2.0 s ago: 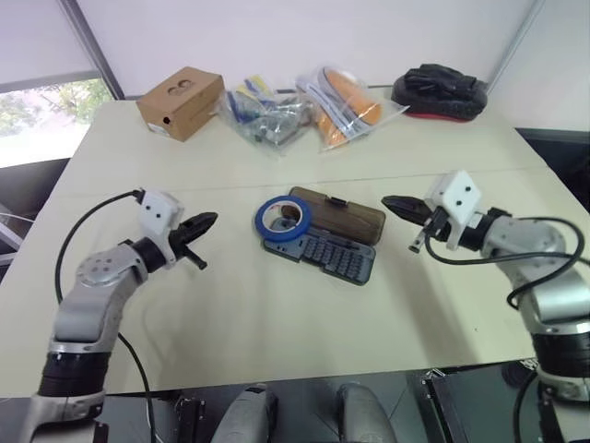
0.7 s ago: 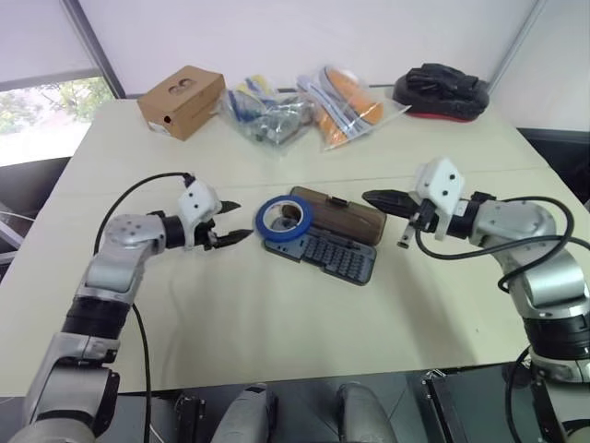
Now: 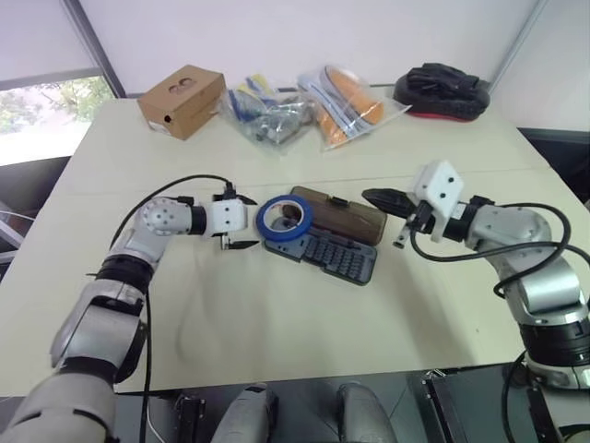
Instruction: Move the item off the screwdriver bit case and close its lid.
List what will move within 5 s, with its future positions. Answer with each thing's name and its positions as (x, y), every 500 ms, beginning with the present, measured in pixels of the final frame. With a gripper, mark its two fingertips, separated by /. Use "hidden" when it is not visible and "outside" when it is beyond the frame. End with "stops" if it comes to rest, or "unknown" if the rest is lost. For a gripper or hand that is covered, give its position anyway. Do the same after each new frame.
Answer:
blue tape roll: (283, 218) (288, 212) (287, 197) (212, 185) (121, 198) (99, 233) (107, 237) (99, 240) (99, 240) (99, 240) (93, 244)
screwdriver bit case with tinted lid: (324, 235) (328, 236) (327, 236) (321, 235) (322, 235) (325, 235) (325, 235) (320, 235) (320, 235) (320, 235) (317, 222)
left gripper: (257, 204)/(260, 242) (270, 211)/(272, 227) (274, 204)/(276, 209) (204, 191)/(207, 194) (111, 205)/(121, 208) (82, 239)/(105, 245) (57, 187)/(154, 189) (223, 188)/(254, 210) (250, 203)/(275, 228) stops
right gripper: (361, 192)/(361, 195) (362, 190)/(362, 193) (362, 188)/(362, 191) (351, 192)/(351, 195) (333, 201)/(333, 205) (324, 202)/(324, 207) (329, 198)/(329, 203) (363, 182)/(358, 191) (372, 172)/(353, 209) (364, 186)/(348, 216) (362, 203)/(360, 208)

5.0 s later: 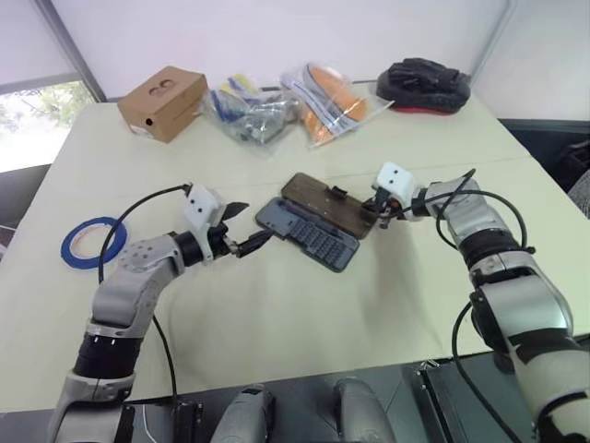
screwdriver bit case with tinted lid: (317, 222) (310, 236) (303, 251) (299, 264) (302, 271) (305, 278) (307, 280) stops
left gripper: (250, 204)/(275, 231) (247, 201)/(273, 227) (244, 199)/(271, 225) (243, 198)/(269, 225) (244, 200)/(270, 226) (245, 201)/(272, 228) (252, 223)/(274, 248) (263, 269)/(275, 285) (274, 316)/(276, 321) (285, 314)/(285, 319) (288, 304)/(288, 308)
right gripper: (362, 203)/(360, 208) (348, 205)/(347, 209) (332, 207)/(331, 211) (319, 211)/(320, 217) (319, 210)/(325, 229) (320, 208)/(331, 241) (323, 206)/(333, 246) (327, 205)/(332, 246) (332, 203)/(330, 246) (330, 200)/(327, 245) (334, 217)/(337, 257)

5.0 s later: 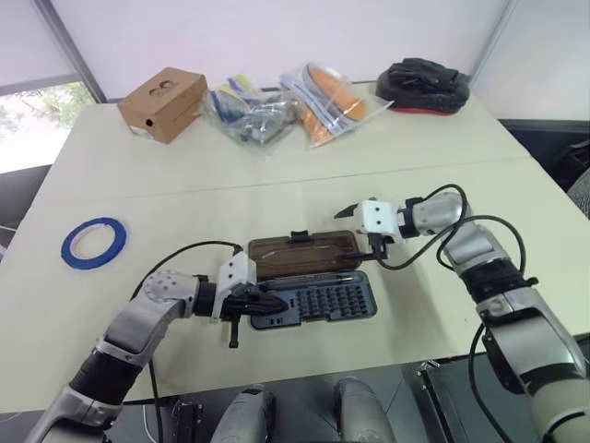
screwdriver bit case with tinted lid: (310, 280) (310, 280) (310, 280) (308, 279) (305, 274) (300, 262) (299, 263) (299, 264) (301, 266) (304, 269) (309, 283)
left gripper: (288, 304)/(288, 308) (291, 300)/(291, 305) (292, 297)/(292, 302) (291, 295)/(291, 300) (281, 281)/(281, 286) (267, 244)/(267, 249) (256, 191)/(258, 195) (241, 206)/(242, 210) (254, 216)/(255, 220) (267, 227)/(268, 231) (278, 262)/(278, 266)
right gripper: (334, 217)/(337, 257) (322, 210)/(325, 247) (313, 214)/(312, 246) (314, 225)/(311, 236) (318, 228)/(317, 232) (315, 215)/(316, 219) (312, 214)/(312, 218) (315, 208)/(315, 216) (337, 184)/(334, 212) (360, 160)/(353, 208) (361, 173)/(355, 225)

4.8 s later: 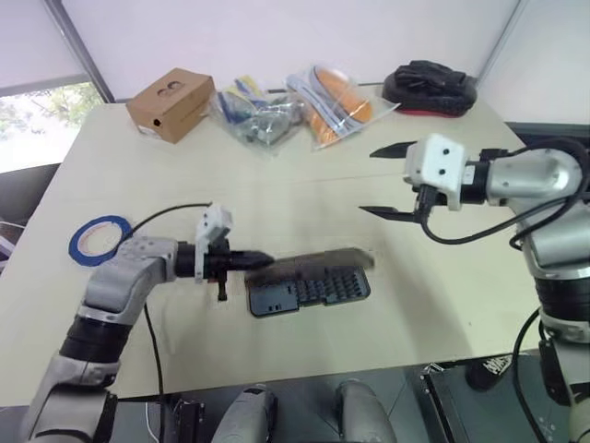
screwdriver bit case with tinted lid: (309, 281) (309, 284) (309, 285) (309, 285) (309, 285) (308, 283) (308, 280) (307, 279) (304, 278) (300, 277) (297, 276)
left gripper: (274, 258)/(274, 261) (284, 268)/(284, 272) (287, 274)/(287, 279) (284, 277)/(284, 281) (281, 277)/(281, 281) (284, 264)/(285, 268) (299, 247)/(299, 251) (306, 249)/(306, 254) (303, 248)/(302, 253) (300, 248)/(299, 253) (297, 248)/(296, 253)
right gripper: (369, 155)/(359, 207) (350, 201)/(349, 252) (324, 262)/(324, 288) (305, 299)/(304, 305) (302, 305)/(302, 310) (304, 302)/(305, 308) (306, 297)/(307, 302) (306, 294)/(306, 299) (302, 292)/(303, 298) (298, 290)/(299, 296) (294, 289)/(295, 294)

